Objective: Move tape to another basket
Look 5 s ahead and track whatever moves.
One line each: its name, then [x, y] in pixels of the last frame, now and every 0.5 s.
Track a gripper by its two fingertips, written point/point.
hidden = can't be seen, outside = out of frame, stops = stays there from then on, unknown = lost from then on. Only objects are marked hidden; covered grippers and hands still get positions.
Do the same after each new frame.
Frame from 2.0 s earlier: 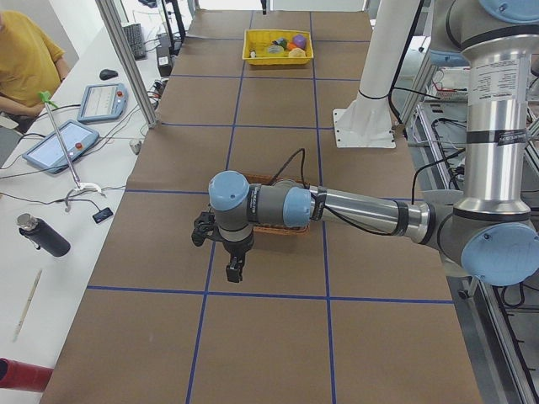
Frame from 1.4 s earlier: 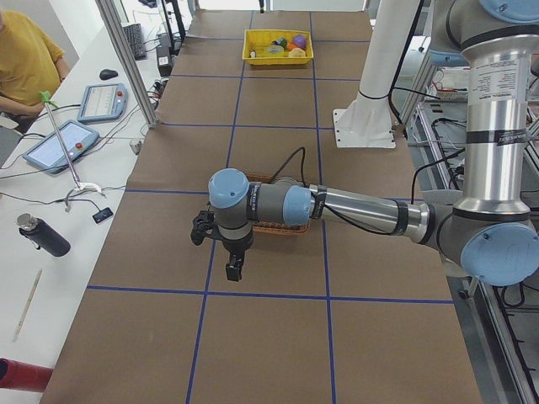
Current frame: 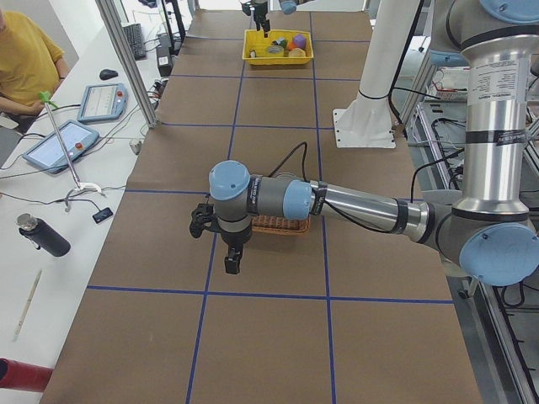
yellow tape roll: [275, 51] [275, 51] [273, 50] [270, 49] [264, 48] [250, 49] [236, 49] [228, 64] [223, 82] [218, 97] hidden
robot's left gripper: [235, 270]/[243, 243] [236, 268]/[244, 240] [237, 266]/[244, 238] [238, 266]/[245, 238] [239, 267]/[246, 239] [233, 255]/[242, 228] [209, 236]/[225, 212] [195, 219]/[214, 197] [186, 184]/[204, 162] [190, 152]/[207, 132] [196, 136]/[210, 116]
robot's right gripper: [268, 37]/[261, 31] [274, 44]/[266, 39] [275, 51]/[268, 46] [270, 51]/[268, 50] [265, 40]/[263, 39] [250, 33]/[249, 32] [235, 42]/[234, 40] [227, 62]/[226, 60] [221, 85]/[221, 84] [219, 94]/[219, 93] [219, 95]/[219, 94]

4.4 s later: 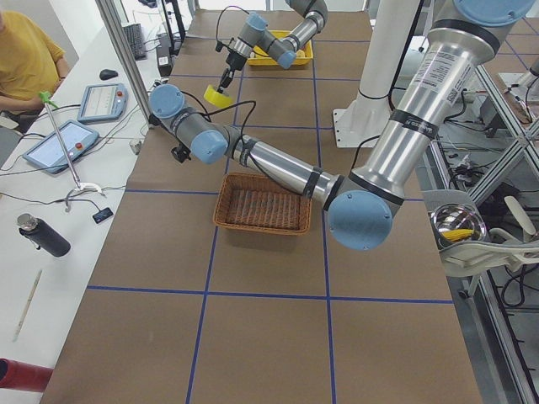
yellow tape roll: [218, 97] hidden hidden hidden [228, 100] [230, 100] [232, 100] [232, 102] [233, 103] [234, 110] [235, 123]
robot's left gripper: [189, 158]/[206, 138] [195, 139]/[210, 119] [201, 123]/[213, 103] [209, 110]/[221, 90] [213, 106]/[225, 87] [217, 107]/[228, 88] [222, 103]/[229, 92] [222, 105]/[228, 94] [222, 107]/[228, 96] [222, 113]/[228, 101] [224, 126]/[229, 113]
robot's right gripper: [219, 94]/[219, 92] [219, 95]/[219, 94] [220, 95]/[220, 94] [222, 96]/[221, 95] [227, 95]/[227, 95] [229, 95]/[228, 95] [230, 95]/[228, 94] [243, 86]/[239, 85] [232, 75]/[230, 73] [214, 48]/[213, 42] [219, 26]/[218, 19]

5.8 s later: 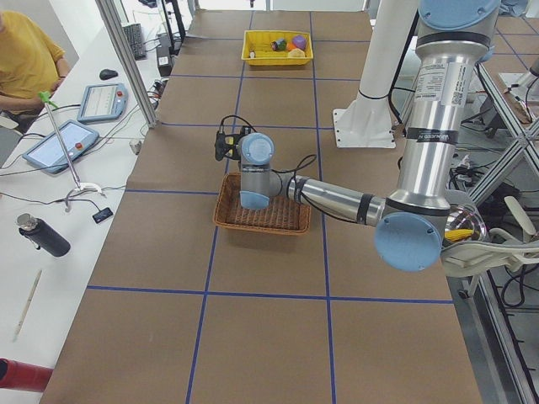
yellow tape roll: [237, 145] [238, 161] [240, 177] [241, 195] [241, 202] stops
robot's left gripper: [239, 155]/[241, 141] [245, 183]/[246, 168] [241, 191]/[242, 177] [238, 195]/[240, 176] [237, 195]/[240, 171] [226, 190]/[232, 165] [196, 192]/[210, 169] [155, 225]/[177, 206] [156, 284]/[180, 264] [204, 309]/[219, 280] [222, 301]/[232, 270]
robot's right gripper: [254, 8]/[250, 1] [261, 3]/outside [262, 1]/outside [262, 1]/outside [262, 1]/outside [262, 1]/outside [262, 1]/outside [262, 2]/outside stops

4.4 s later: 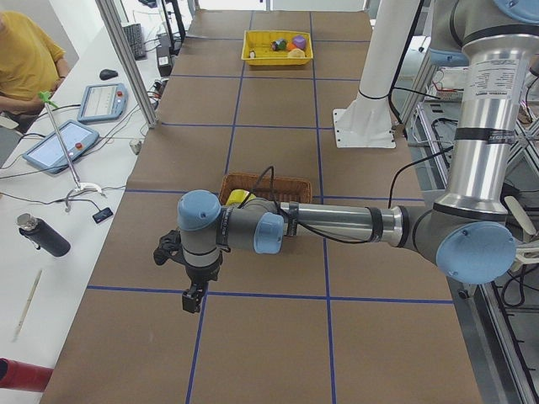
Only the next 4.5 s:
robot's left gripper: [195, 308]/[212, 280] [222, 302]/[231, 271] [220, 298]/[229, 267] [216, 297]/[227, 266] stops

